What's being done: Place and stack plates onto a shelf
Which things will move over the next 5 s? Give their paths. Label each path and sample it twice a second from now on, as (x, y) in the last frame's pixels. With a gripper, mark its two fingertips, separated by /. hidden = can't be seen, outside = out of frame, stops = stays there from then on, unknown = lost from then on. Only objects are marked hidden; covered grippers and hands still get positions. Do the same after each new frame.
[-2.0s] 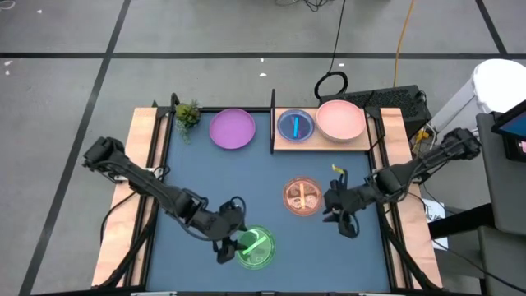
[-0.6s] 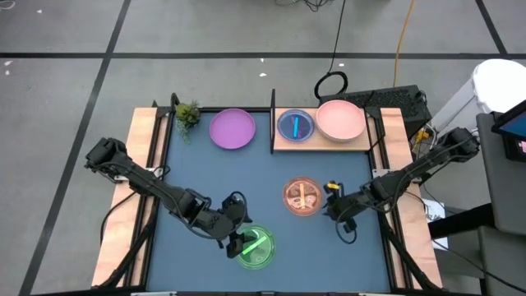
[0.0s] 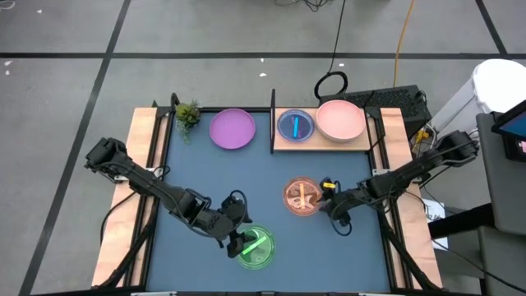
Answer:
translucent orange plate: (302, 196) (301, 193) (299, 190) (298, 187) (299, 184) (301, 181) (302, 174) (302, 163) (302, 151) (300, 136) (299, 127)
robot's left gripper: (252, 223)/(255, 239) (252, 223)/(255, 239) (252, 223)/(255, 239) (252, 222)/(255, 238) (254, 214)/(258, 231) (253, 210)/(259, 226) (254, 208)/(260, 224) (254, 208)/(260, 223) (254, 208)/(260, 223) (254, 207)/(261, 222) (253, 194)/(260, 208)
robot's right gripper: (318, 208)/(315, 202) (315, 204)/(314, 202) (315, 203)/(315, 203) (307, 203)/(307, 203) (307, 205)/(307, 205) (312, 205)/(312, 205) (311, 195)/(311, 195) (311, 185)/(311, 185) (311, 177)/(311, 177) (305, 161)/(305, 161) (301, 146)/(301, 146)

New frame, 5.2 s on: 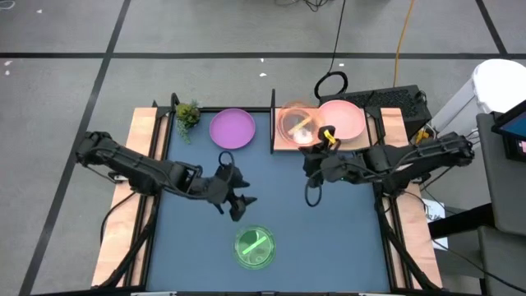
robot's left gripper: (250, 185)/(257, 200) (247, 178)/(253, 192) (245, 169)/(253, 182) (246, 165)/(253, 178) (246, 165)/(254, 178) (246, 165)/(254, 178) (246, 165)/(254, 178) (246, 165)/(254, 178) (244, 166)/(251, 179) (240, 158)/(245, 172) (234, 152)/(235, 163)
robot's right gripper: (299, 146)/(299, 146) (296, 146)/(296, 146) (299, 139)/(299, 139) (293, 133)/(293, 133) (290, 138)/(290, 138) (292, 136)/(292, 136) (294, 138)/(294, 136) (295, 135)/(296, 130) (297, 155)/(299, 150) (298, 180)/(299, 175) (300, 186)/(301, 181)

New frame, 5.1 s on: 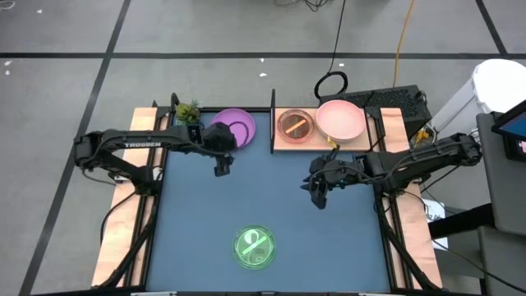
purple plate: (233, 128) (233, 128) (233, 128) (232, 128) (231, 127) (232, 137) (233, 152) (240, 163) (249, 179) (254, 192) (254, 200)
robot's left gripper: (233, 149)/(234, 159) (226, 145)/(226, 155) (225, 146)/(224, 155) (226, 147)/(226, 151) (227, 147)/(227, 148) (227, 154)/(226, 154) (222, 174)/(221, 175) (226, 183)/(226, 184) (232, 201)/(231, 201) (231, 213)/(231, 213) (227, 221)/(226, 222)
robot's right gripper: (301, 186)/(302, 181) (302, 186)/(303, 181) (302, 181)/(303, 176) (302, 180)/(303, 175) (300, 179)/(302, 174) (301, 175)/(302, 170) (299, 179)/(299, 174) (296, 169)/(297, 164) (290, 185)/(289, 179) (296, 199)/(292, 189) (297, 202)/(290, 190)

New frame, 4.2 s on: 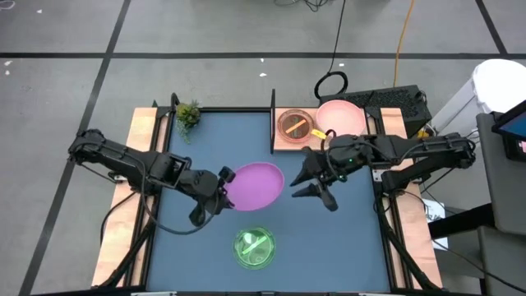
purple plate: (253, 187) (254, 195) (255, 204) (256, 208) (258, 207) (260, 204) (263, 196) (275, 178) (292, 165) (300, 166) (304, 162)
robot's left gripper: (233, 207)/(232, 207) (230, 217)/(229, 218) (228, 222)/(227, 223) (228, 222)/(227, 223) (233, 217)/(232, 218) (251, 192)/(243, 208) (253, 177)/(248, 198) (246, 158)/(246, 179) (241, 147)/(246, 163) stops
robot's right gripper: (292, 193)/(289, 185) (298, 201)/(292, 188) (292, 206)/(285, 195) (287, 213)/(281, 206) (286, 216)/(286, 215) (286, 216)/(286, 215) (287, 212)/(286, 212) (296, 194)/(296, 193) (306, 186)/(306, 185) (306, 182)/(306, 181) (305, 176)/(305, 176)

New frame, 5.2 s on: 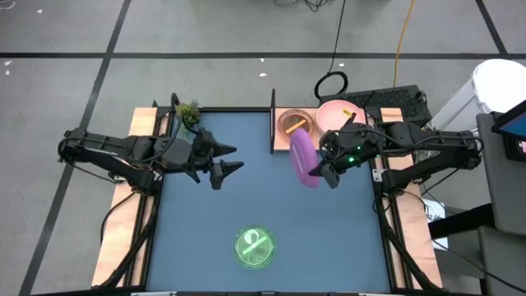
purple plate: (305, 158) (322, 143) (332, 130) (333, 116) (336, 112) (341, 114) (348, 115) (346, 116) (345, 119) stops
robot's right gripper: (308, 173)/(308, 173) (325, 157)/(325, 157) (330, 146)/(331, 145) (331, 133)/(331, 133) (337, 128)/(337, 128) (344, 126)/(345, 125) (350, 131)/(351, 131) (348, 129)/(348, 129) (345, 133)/(345, 132) (353, 136)/(353, 136) (344, 140)/(344, 140)

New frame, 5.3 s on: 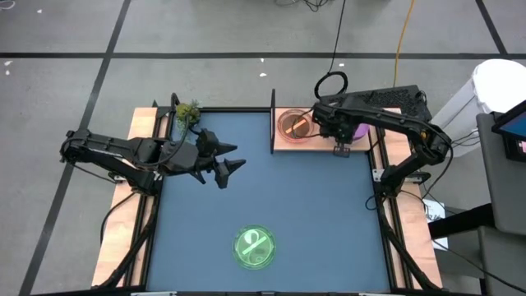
robot's left gripper: (238, 148)/(246, 161) (238, 148)/(246, 161) (238, 148)/(246, 161) (238, 151)/(246, 164) (238, 151)/(246, 165) (238, 150)/(246, 164) (238, 150)/(246, 164) (239, 159)/(247, 173) (244, 187)/(253, 199) (240, 214)/(250, 225) (232, 216)/(242, 222)
robot's right gripper: (345, 139)/(345, 139) (344, 137)/(345, 136) (346, 140)/(346, 136) (340, 146)/(343, 140) (328, 126)/(328, 126) (333, 132)/(334, 132) (333, 127)/(333, 127) (330, 124)/(330, 124) (327, 136)/(327, 136) (316, 174)/(316, 174) (319, 194)/(319, 194)

